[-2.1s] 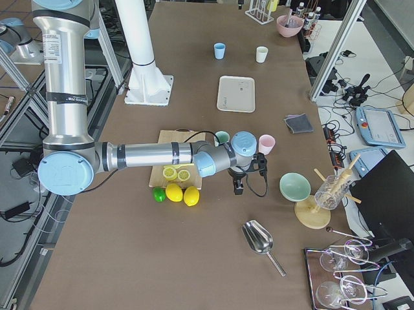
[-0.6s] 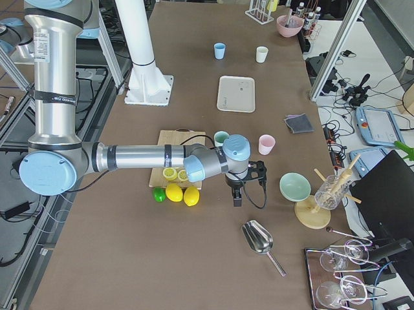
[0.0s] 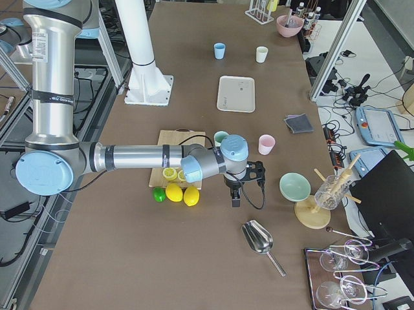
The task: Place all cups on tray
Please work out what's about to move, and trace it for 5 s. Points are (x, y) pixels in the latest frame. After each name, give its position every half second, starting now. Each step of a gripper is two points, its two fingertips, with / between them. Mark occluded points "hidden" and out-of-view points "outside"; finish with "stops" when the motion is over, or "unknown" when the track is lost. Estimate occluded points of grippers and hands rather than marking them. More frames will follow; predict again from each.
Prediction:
green cup: (221, 141) (221, 141) hidden hidden (221, 141) (221, 141) (221, 141) (222, 140) (223, 134) (225, 127) (228, 115)
robot's left gripper: outside outside outside outside outside outside outside outside outside (240, 1)/(240, 7) (235, 20)/(234, 25)
robot's right gripper: (234, 183)/(235, 203) (234, 181)/(236, 201) (234, 170)/(237, 190) (234, 146)/(237, 164) (233, 126)/(234, 142) (228, 129)/(229, 143) (226, 135)/(226, 148) (222, 142)/(222, 149) (221, 145)/(221, 146) (229, 127)/(229, 128) (235, 108)/(235, 109)

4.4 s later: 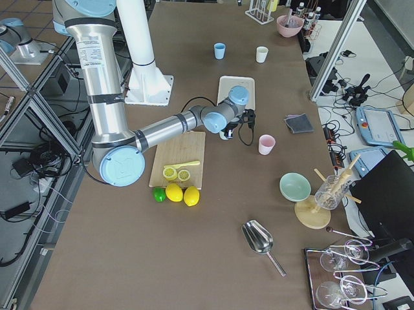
green cup: (224, 130) (227, 118) (230, 105) (232, 99) stops
blue cup: (219, 51) (219, 51) (219, 51) (219, 51) (219, 51) (220, 52) (225, 58) (229, 63) (233, 68) (231, 74) (230, 79)
robot's left gripper: outside/(239, 1) (238, 16)/(237, 21) (230, 26)/(229, 32) (225, 30)/(224, 37) (223, 33)/(221, 40) (221, 39)/(219, 43) (220, 42)/(220, 42) (229, 46)/(229, 46) (232, 60)/(232, 60) (230, 70)/(229, 70) (232, 64)/(232, 68)
robot's right gripper: (226, 133)/(226, 134) (235, 112)/(235, 112) (233, 103)/(233, 104) (230, 101)/(230, 101) (236, 94)/(235, 102) (244, 91)/(242, 105) (253, 109)/(252, 124) (265, 132)/(265, 148) (265, 141)/(265, 156) (265, 142)/(265, 157) (263, 146)/(263, 154)

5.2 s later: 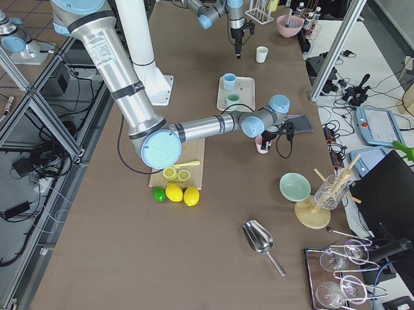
pink cup: (263, 143) (263, 126) (255, 109) (247, 100) (245, 100) (245, 99) hidden hidden hidden hidden (245, 99)
white cup: (261, 54) (261, 54) (261, 54) (261, 54) hidden hidden hidden (248, 78) (245, 81) stops
robot's left gripper: (239, 49)/(237, 56) (254, 29)/(254, 37) (262, 31)/(262, 39) (264, 35)/(265, 43) (261, 42)/(262, 47) (262, 47)/(262, 47) (257, 58)/(257, 58) (246, 72)/(246, 73) (250, 60)/(250, 66) (254, 33)/(252, 40) (252, 9)/(248, 16)
robot's right gripper: (262, 147)/(262, 150) (264, 134)/(264, 135) (254, 110)/(254, 110) (244, 101)/(243, 102) (246, 93)/(244, 102) (253, 86)/(250, 99) (258, 98)/(256, 112) (260, 108)/(259, 123) (261, 112)/(260, 128) (264, 128)/(263, 144) (261, 156)/(263, 175)

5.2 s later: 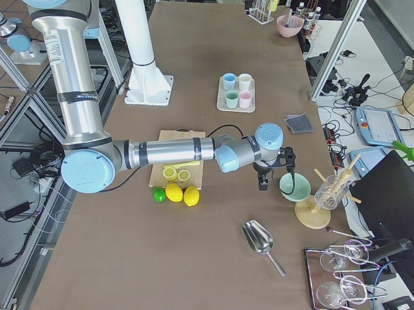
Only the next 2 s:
robot's left gripper: (250, 2)/(246, 9) outside/(240, 3) stops
robot's right gripper: (259, 166)/(261, 186) (249, 168)/(251, 189) (239, 168)/(241, 189) stops

